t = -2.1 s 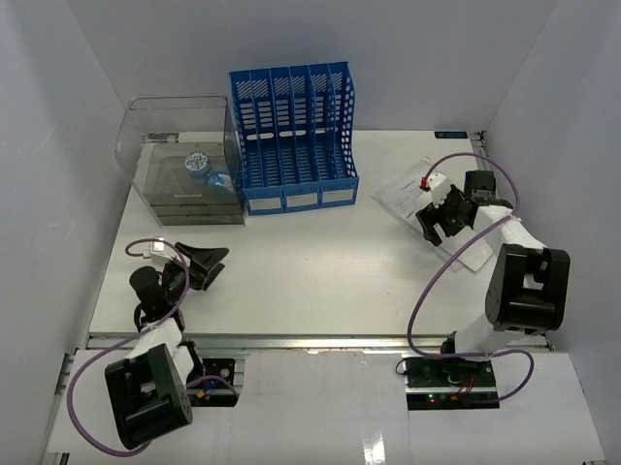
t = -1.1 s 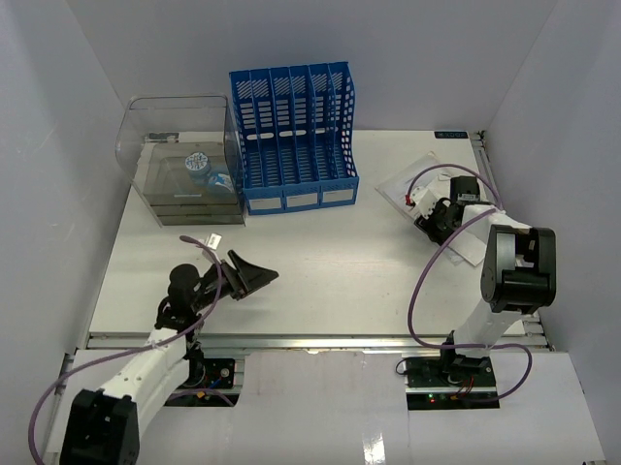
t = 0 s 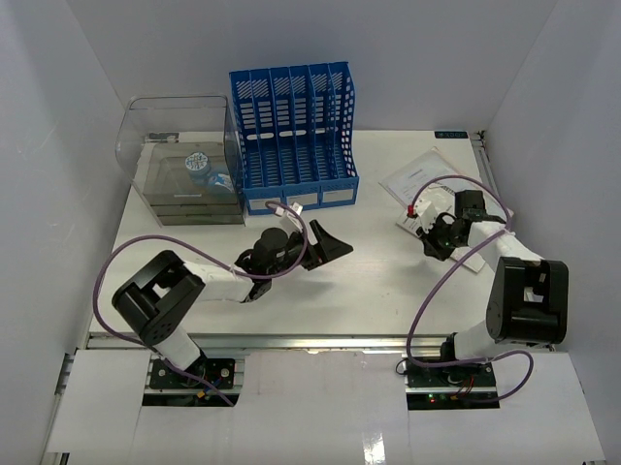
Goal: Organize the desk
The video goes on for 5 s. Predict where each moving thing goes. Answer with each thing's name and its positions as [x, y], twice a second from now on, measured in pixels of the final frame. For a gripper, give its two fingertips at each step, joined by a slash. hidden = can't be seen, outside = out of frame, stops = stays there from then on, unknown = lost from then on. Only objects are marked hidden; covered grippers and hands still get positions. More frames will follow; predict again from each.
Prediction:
white spiral notebook: [456, 225] [456, 225] [458, 226] [455, 229] [452, 232] [433, 247] [424, 254] [415, 260] [375, 231] [315, 144] [295, 121]
robot's left gripper: [336, 255]/[352, 248] [347, 261]/[363, 249] [328, 250]/[345, 241] [312, 258]/[331, 249] [320, 264]/[339, 254] [348, 255]/[365, 242] [368, 255]/[381, 241] [383, 251]/[383, 251] [348, 215]/[348, 215] [274, 115]/[274, 115] [286, 112]/[287, 112]
robot's right gripper: [425, 253]/[426, 252] [417, 258]/[434, 236] [418, 245]/[434, 222] [427, 226]/[429, 224] [416, 242]/[416, 241] [399, 260]/[399, 259] [392, 265]/[393, 265] [386, 274]/[392, 260] [404, 229]/[431, 203] [394, 240]/[420, 217] [393, 240]/[419, 217]

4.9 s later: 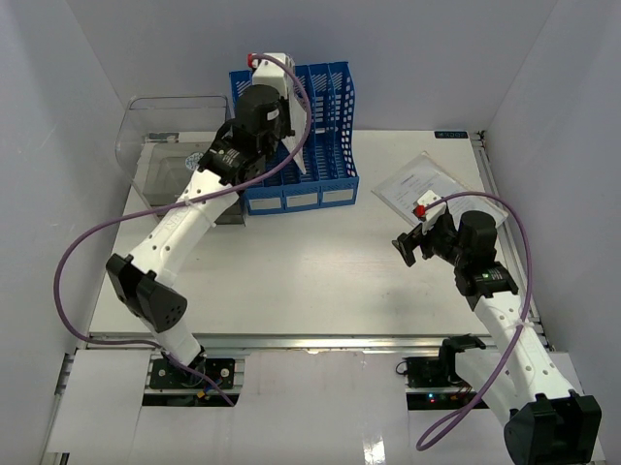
white spiral notebook: [295, 120] [298, 124] [312, 110] [326, 99] [317, 76] [310, 70] [316, 99] [320, 111] [317, 133] [314, 137] [314, 139]
blue file rack: [295, 139] [295, 139] [302, 139] [319, 137] stops
robot's left gripper: [281, 108]/[281, 108] [292, 114]/[292, 114] [305, 100]/[305, 100] [328, 100]/[328, 100] [306, 72]/[306, 72] [296, 69]/[297, 69] [310, 93]/[310, 93] [313, 102]/[313, 102] [315, 124]/[316, 124] [305, 126]/[339, 130] [265, 179]/[296, 181]
robot's right gripper: [393, 240]/[419, 217] [393, 239]/[418, 216] [392, 240]/[418, 217] [392, 241]/[417, 218] [392, 241]/[417, 219] [392, 242]/[417, 219] [392, 242]/[417, 219] [392, 242]/[417, 219] [393, 241]/[418, 219] [393, 244]/[417, 224] [415, 232]/[437, 214]

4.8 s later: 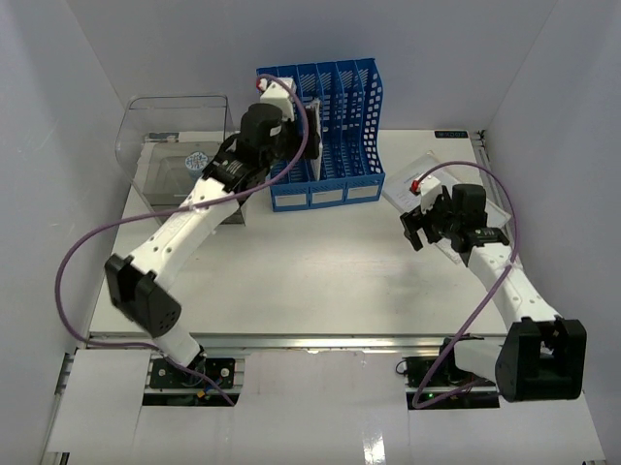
clear document pouch with papers: [445, 202] [444, 206] [446, 206] [450, 219] [445, 237] [433, 244] [413, 219] [394, 194] [350, 130] [298, 62] [288, 81]
robot's left gripper: [283, 138]/[318, 139] [251, 243]/[277, 242] [261, 262]/[281, 256] [305, 260]/[323, 250] [359, 235]/[376, 222] [376, 231]/[392, 217] [388, 239]/[389, 238] [387, 220]/[387, 220] [355, 126]/[355, 126] [290, 68]/[290, 68] [276, 83]/[276, 83]
robot's right gripper: [406, 233]/[430, 216] [417, 236]/[437, 218] [425, 223]/[426, 223] [434, 239]/[435, 239] [427, 247]/[428, 247] [425, 264]/[425, 264] [423, 270]/[423, 269] [423, 263]/[443, 236] [422, 240]/[450, 217] [413, 249]/[438, 231] [410, 251]/[435, 232]

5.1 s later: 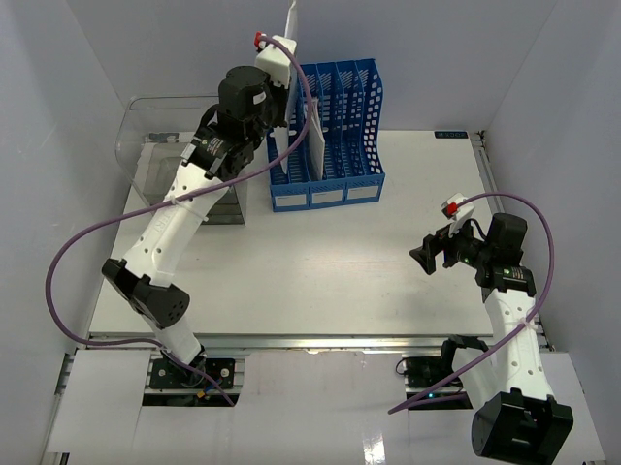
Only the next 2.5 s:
clear document pouch with papers: [287, 87] [296, 104] [297, 116] [291, 121] stops
robot's left gripper: [280, 93]/[280, 93] [295, 106]/[295, 106] [287, 111]/[309, 116] [257, 128]/[294, 132] [233, 232]/[258, 244] [235, 259]/[258, 272]
robot's right gripper: [410, 251]/[435, 232] [410, 251]/[435, 232] [410, 251]/[435, 232] [417, 248]/[444, 231] [434, 230]/[467, 218] [444, 238]/[480, 231]

